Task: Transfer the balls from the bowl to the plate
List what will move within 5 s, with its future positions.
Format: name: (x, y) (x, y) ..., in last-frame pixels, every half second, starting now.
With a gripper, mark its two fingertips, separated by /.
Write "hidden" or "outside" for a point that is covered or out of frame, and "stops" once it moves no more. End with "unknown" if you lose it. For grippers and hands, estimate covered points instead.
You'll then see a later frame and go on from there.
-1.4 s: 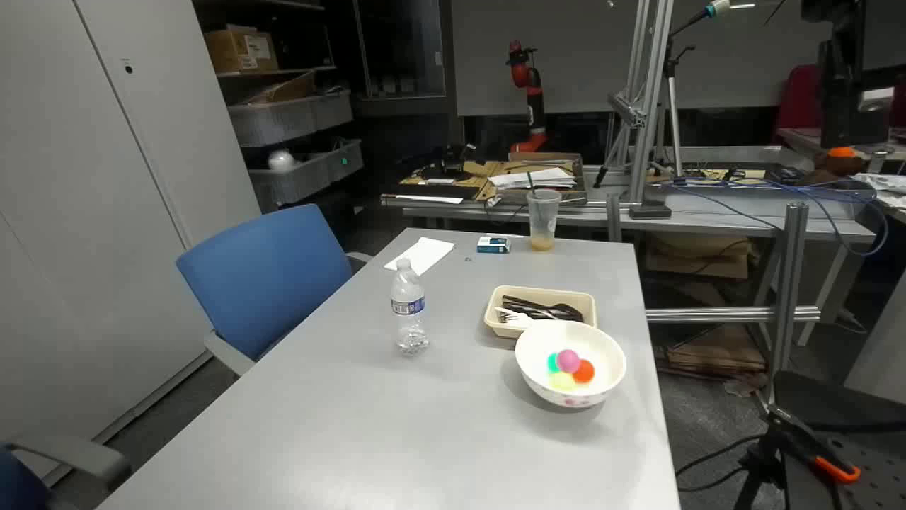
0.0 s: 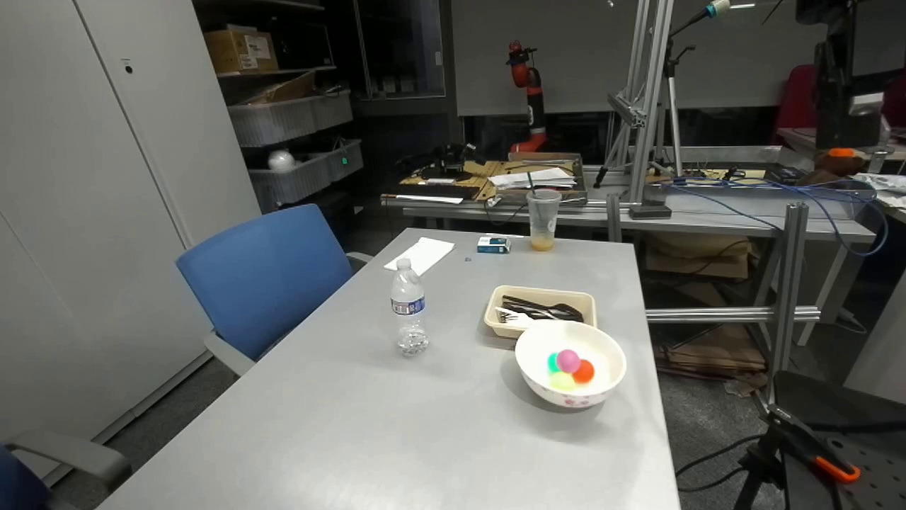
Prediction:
gripper: (832, 145)/(855, 146) (747, 99)/(747, 97) (662, 54)/(642, 51) (657, 78)/(636, 79) (651, 173)/(626, 185) (656, 196)/(629, 208) (656, 197)/(629, 209) (668, 229)/(645, 248) (665, 277)/(642, 304) (627, 287)/(599, 309) (628, 293)/(600, 318)

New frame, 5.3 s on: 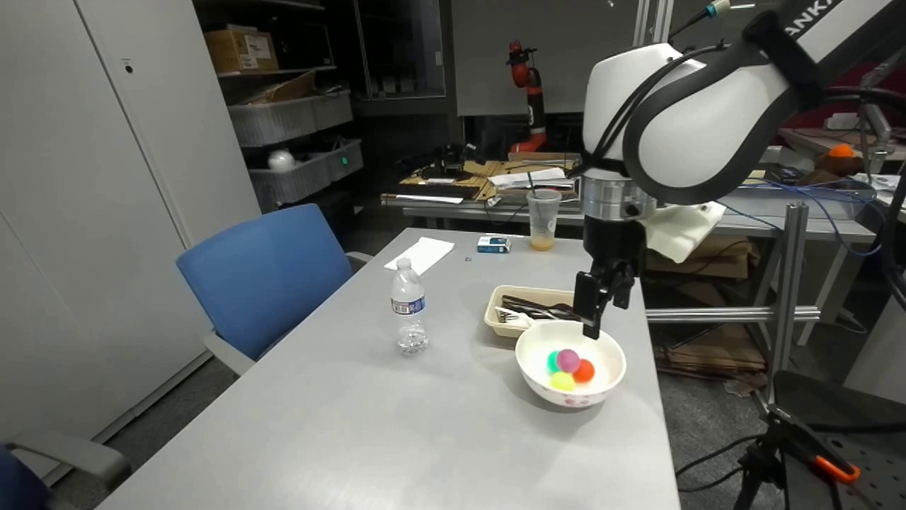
purple ball: (569, 361) (569, 361) (569, 361) (569, 361) (569, 361) (570, 360) (570, 358) (569, 356) (567, 350) (566, 335) (577, 363)
gripper: (621, 306)/(594, 334) (595, 311)/(568, 338) (594, 325)/(566, 352) (592, 332)/(565, 359) (590, 334)/(564, 361) (589, 337)/(565, 361) (582, 348)/(572, 359) (582, 348)/(572, 359) (576, 340)/(566, 351) (577, 324)/(569, 336) (588, 344)/(584, 360)

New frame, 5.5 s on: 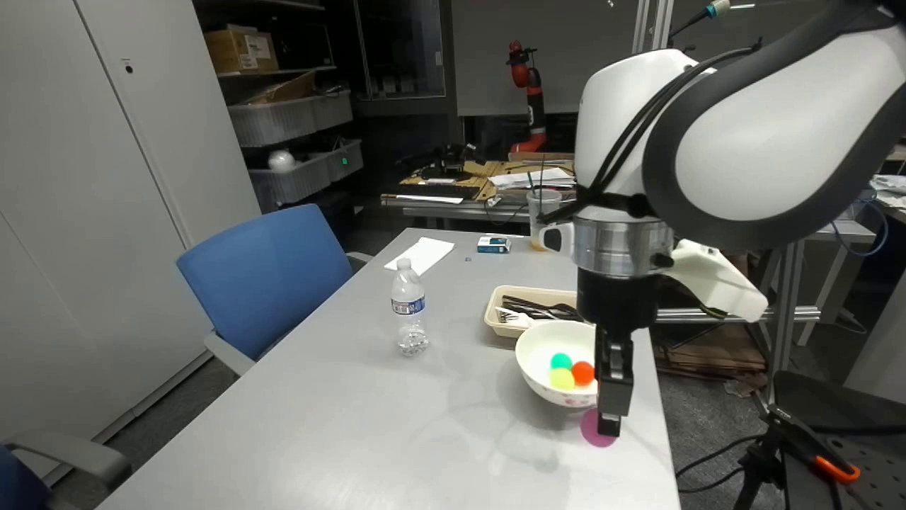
purple ball: (599, 429) (619, 496) hidden hidden hidden hidden hidden hidden hidden hidden hidden
gripper: (608, 408)/(609, 429) (629, 480)/(634, 507) outside outside outside (637, 469)/outside (607, 361)/(609, 411) (588, 331)/(571, 368) (583, 333)/(558, 362) (581, 345)/(553, 370) (579, 350)/(551, 374)

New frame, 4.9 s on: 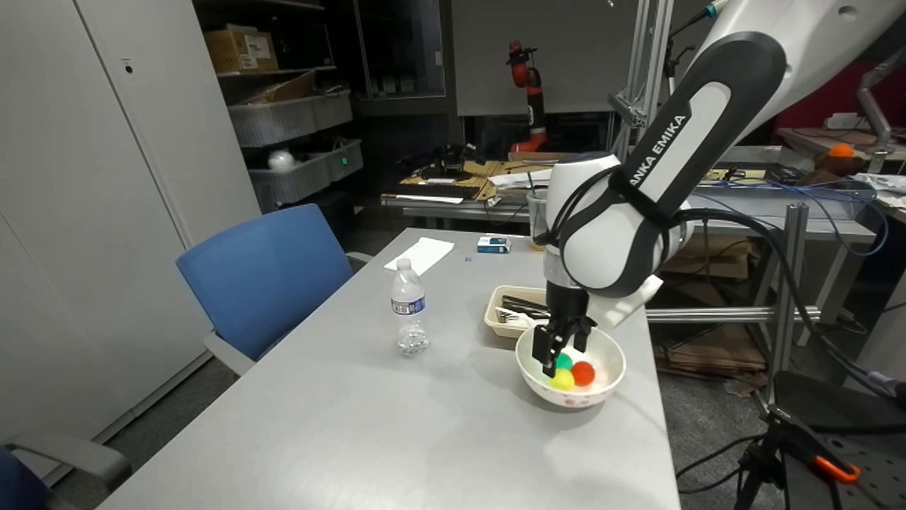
green ball: (561, 364) (561, 364) (561, 364) (561, 364) (562, 364) (561, 367) (561, 368) (564, 358) (579, 360) (597, 365) hidden
gripper: (579, 350)/(552, 373) (579, 350)/(551, 373) (575, 347)/(547, 369) (577, 346)/(547, 370) (581, 357)/(552, 382) (574, 373)/(557, 387) (570, 373)/(557, 384) (572, 365)/(560, 377) (598, 350)/(588, 363) (610, 362)/(606, 379) (641, 417)/(644, 438)

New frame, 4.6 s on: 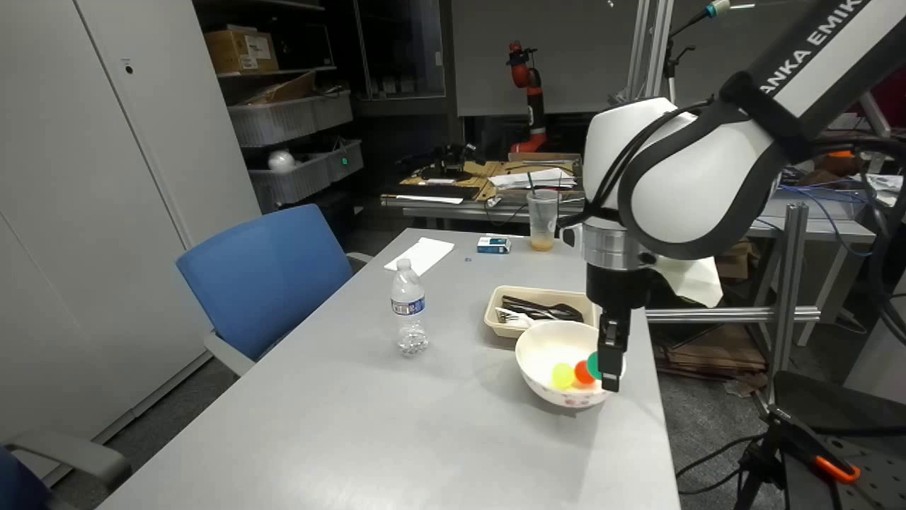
red ball: (586, 373) (575, 369) (564, 366) (557, 365) (557, 369) stops
gripper: (615, 370)/(612, 387) (650, 434)/(655, 456) outside outside outside outside (636, 496)/outside (588, 404)/(592, 466) (566, 336)/(558, 380) (566, 316)/(549, 350) (567, 328)/(544, 357)

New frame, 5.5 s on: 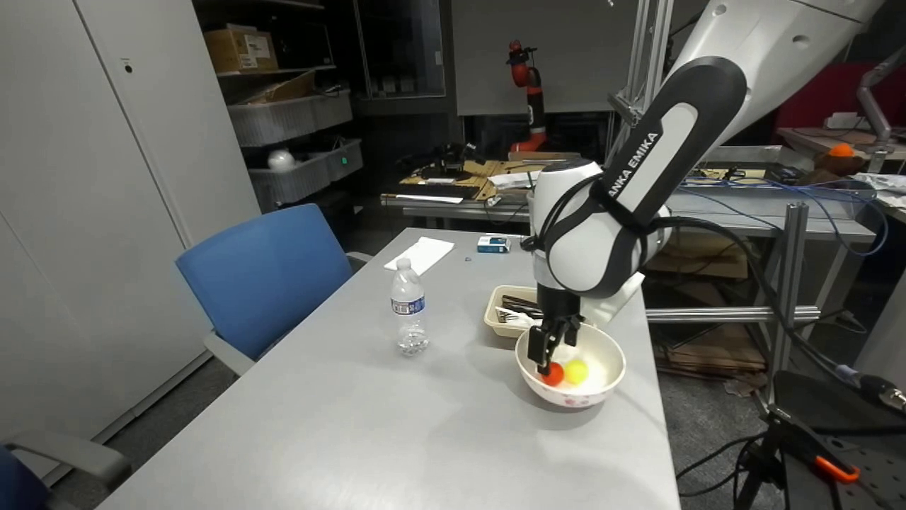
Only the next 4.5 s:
red ball: (552, 374) (553, 372) (554, 368) (555, 365) (557, 365) (574, 355) (582, 341) (586, 357) (606, 422) (642, 491)
yellow ball: (575, 371) (576, 370) (576, 368) (574, 373) (577, 375) (586, 377) (553, 366) (565, 372) (589, 377) (571, 372)
gripper: (571, 345)/(547, 372) (574, 353)/(550, 379) (574, 362)/(553, 385) (568, 369)/(557, 381) (570, 370)/(559, 382) (590, 364)/(580, 377) (596, 348)/(587, 362) (600, 360)/(594, 377) (622, 427)/(622, 449) (667, 506)/outside

